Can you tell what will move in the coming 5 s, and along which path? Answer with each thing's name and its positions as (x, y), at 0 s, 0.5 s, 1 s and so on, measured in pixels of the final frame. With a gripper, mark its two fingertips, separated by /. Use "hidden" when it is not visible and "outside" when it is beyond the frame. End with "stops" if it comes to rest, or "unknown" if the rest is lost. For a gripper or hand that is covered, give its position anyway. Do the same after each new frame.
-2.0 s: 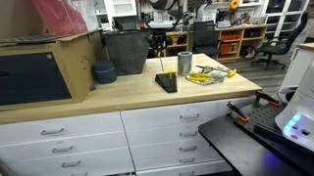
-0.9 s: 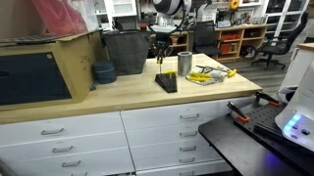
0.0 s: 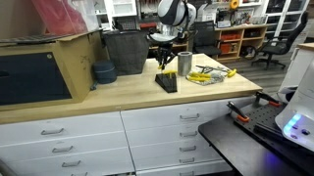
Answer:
yellow T-handle hex key: (161, 73) (162, 69) (166, 66) (171, 64) (169, 64) (167, 64) (168, 63) (165, 63) (162, 66) (161, 68) (163, 69)
gripper: (163, 69)/(160, 69) (164, 66)/(162, 65) (166, 61)/(164, 60) (171, 58)/(169, 59) (168, 59)/(165, 59) (166, 59)/(164, 60) (167, 59)/(166, 60) (165, 58)/(164, 58) (160, 62)/(160, 63) (160, 65)/(161, 65) (161, 65)/(162, 65)

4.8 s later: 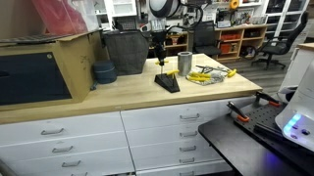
yellow T-handle hex key: (161, 68) (165, 69) (168, 70) (171, 70) stops
gripper: (161, 65)/(162, 65) (161, 65)/(162, 65) (164, 67)/(165, 68) (170, 67)/(171, 68) stops

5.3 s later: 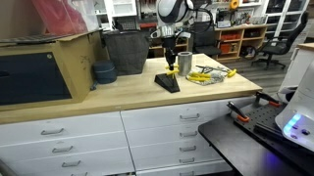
gripper: (171, 70)/(172, 70) (171, 70)/(172, 70) (171, 70)/(172, 70) (171, 70)/(172, 70) (169, 71)/(173, 72) (168, 68)/(174, 70) (170, 58)/(171, 61) (175, 55)/(171, 58) (181, 54)/(172, 56) (181, 48)/(168, 48) (182, 36)/(168, 36)

